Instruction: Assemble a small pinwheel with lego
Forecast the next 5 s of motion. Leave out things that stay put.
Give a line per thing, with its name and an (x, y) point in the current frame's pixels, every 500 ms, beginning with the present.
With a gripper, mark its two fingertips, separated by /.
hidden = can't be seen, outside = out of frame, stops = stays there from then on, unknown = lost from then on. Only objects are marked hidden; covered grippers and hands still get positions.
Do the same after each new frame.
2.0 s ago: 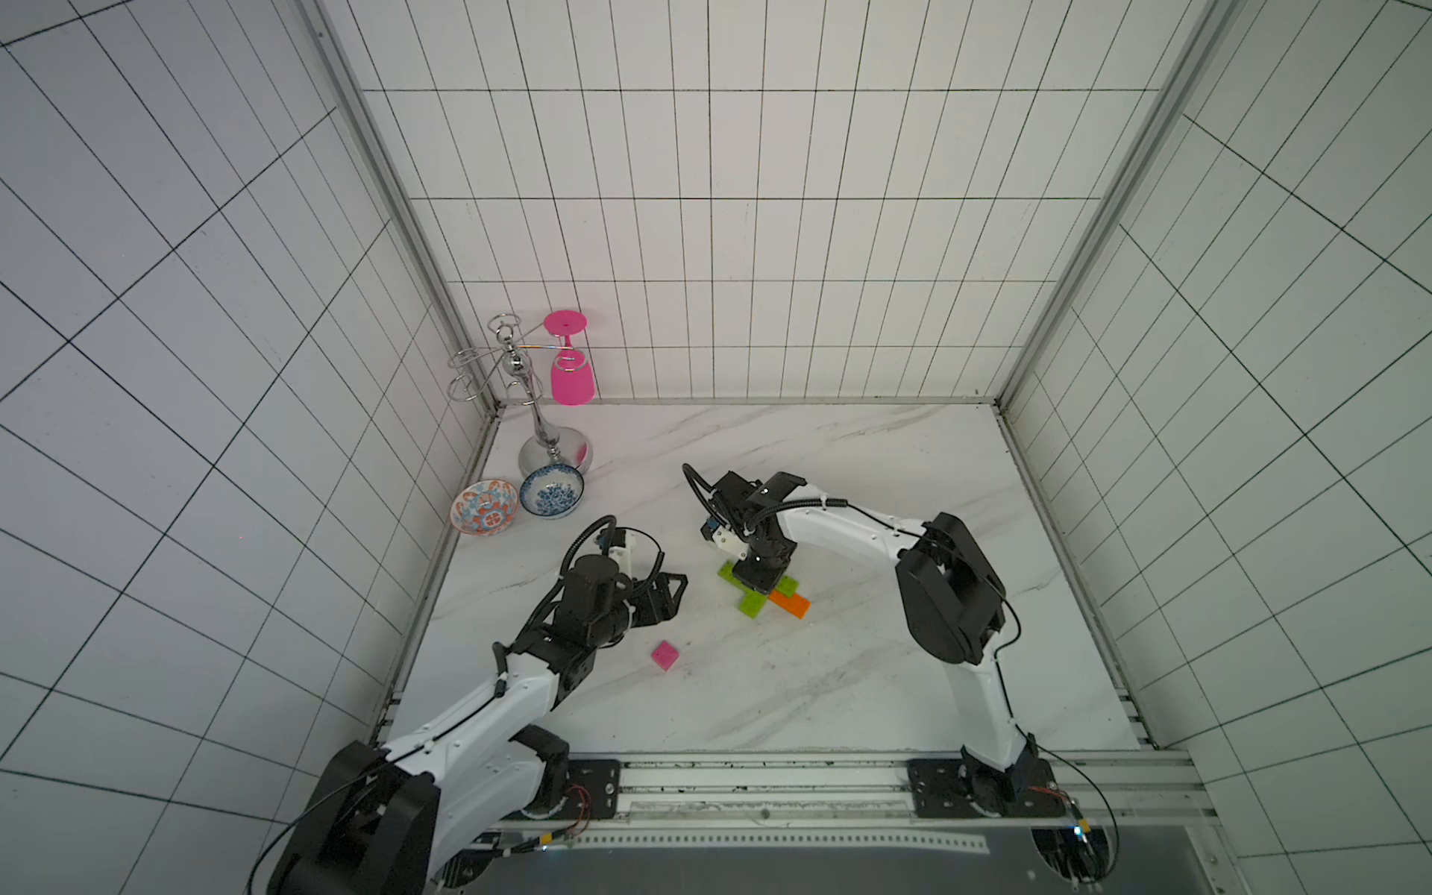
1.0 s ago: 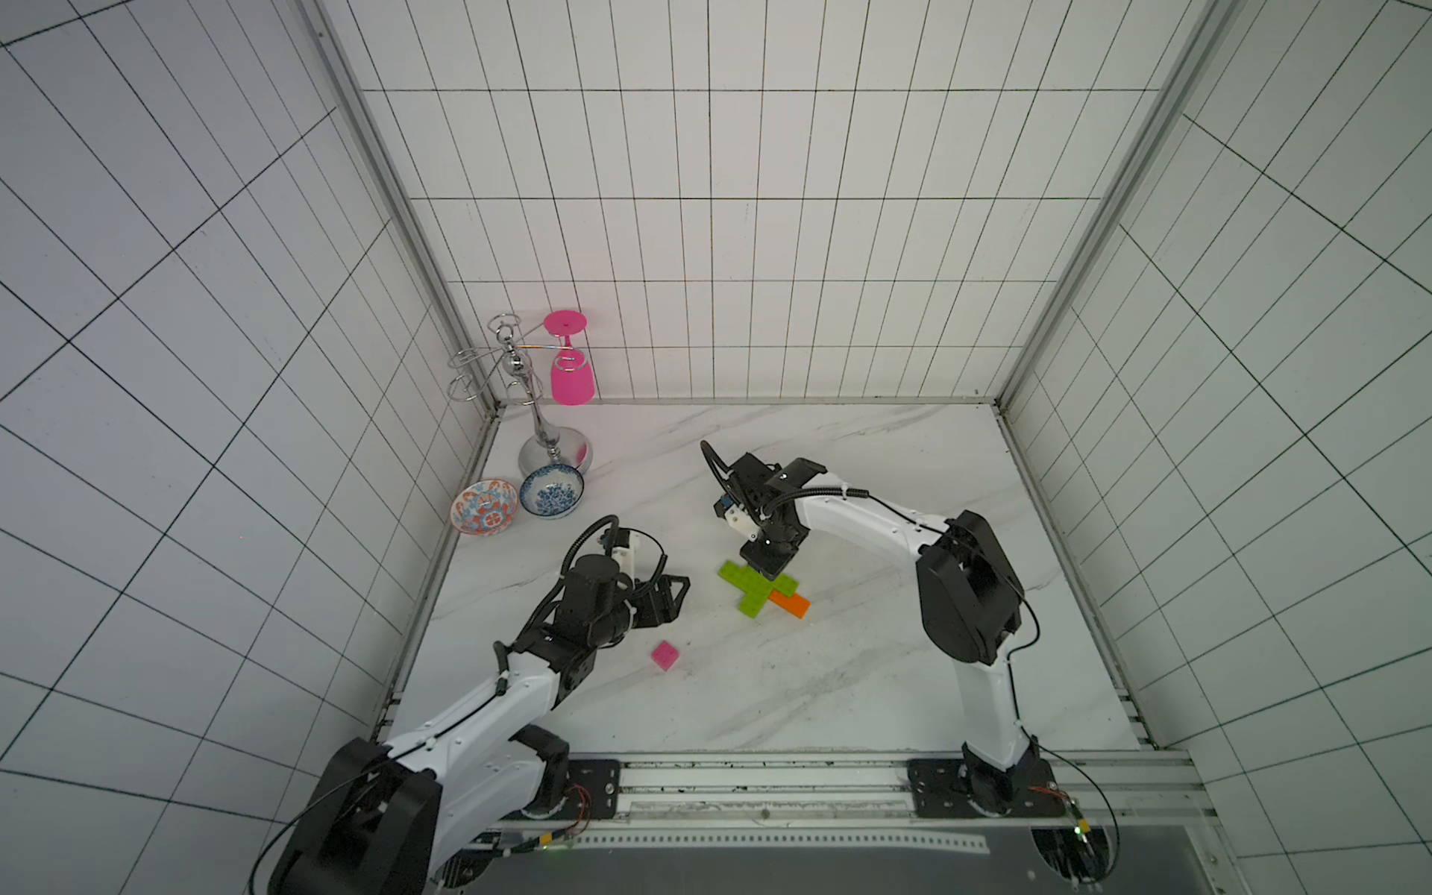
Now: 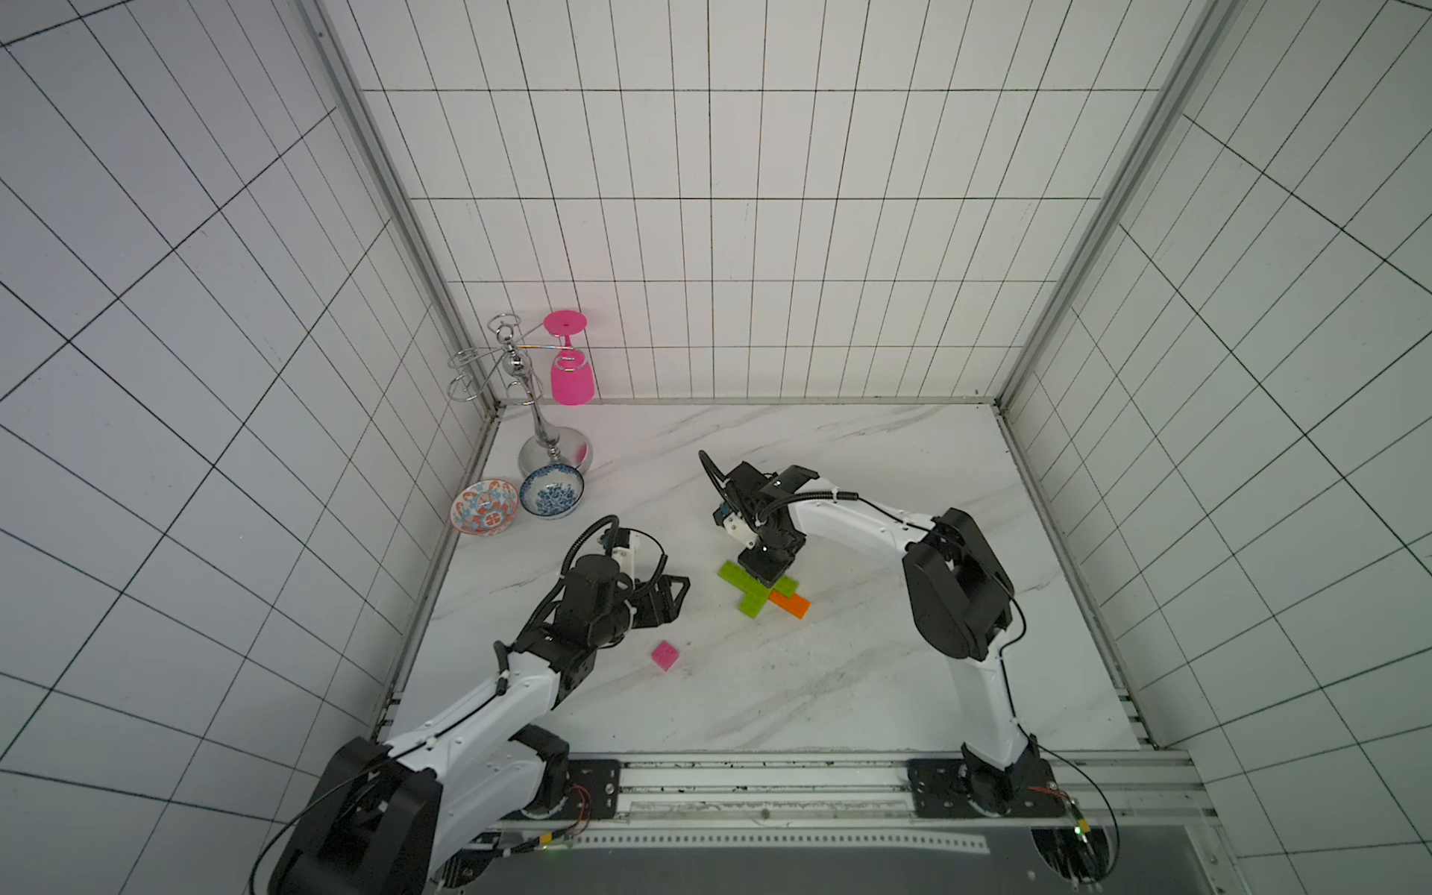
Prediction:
left gripper: (689, 580)/(678, 615) (672, 570)/(662, 609) (630, 577)/(626, 611) (604, 585)/(607, 613) (595, 588)/(601, 615) (593, 588)/(600, 615) (594, 588)/(600, 615) (608, 589)/(613, 617) (685, 593)/(677, 626) (720, 593)/(707, 629) (720, 590)/(707, 626)
right gripper: (747, 568)/(772, 584) (735, 568)/(759, 587) (694, 619)/(720, 638) (658, 641)/(685, 662) (646, 646)/(673, 669) (643, 648)/(669, 668) (647, 655)/(669, 673) (657, 645)/(680, 662) (720, 599)/(743, 614) (748, 576)/(770, 590) (745, 571)/(766, 585)

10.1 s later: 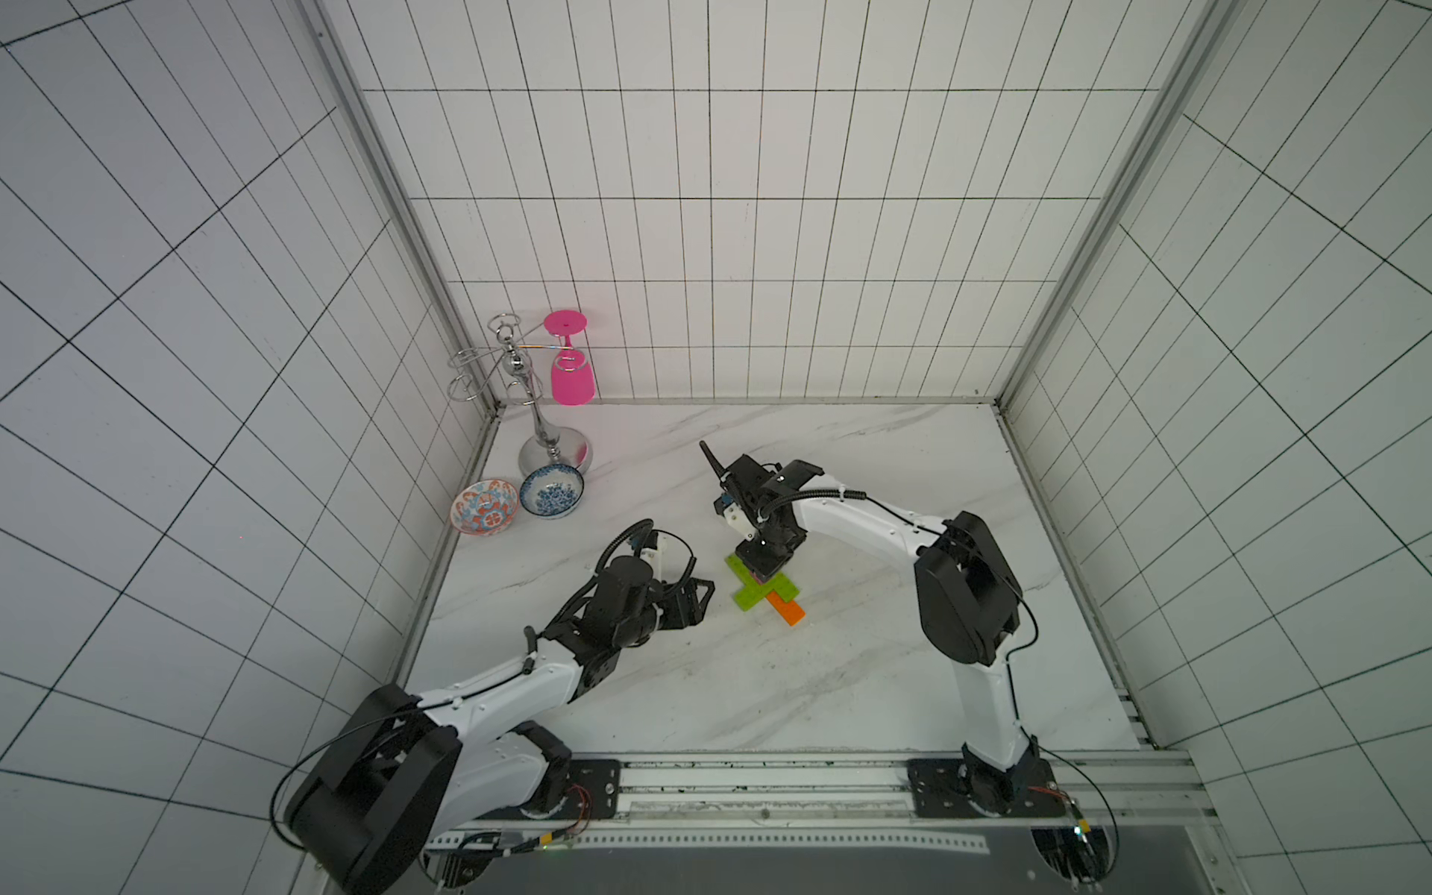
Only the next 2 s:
left gripper: (714, 584)/(703, 620) (714, 584)/(703, 620) (666, 523)/(667, 574) (555, 540)/(616, 539) (555, 523)/(610, 519)
right gripper: (745, 559)/(765, 577) (747, 562)/(767, 580) (757, 516)/(779, 550) (873, 524)/(878, 561) (904, 524)/(902, 561)

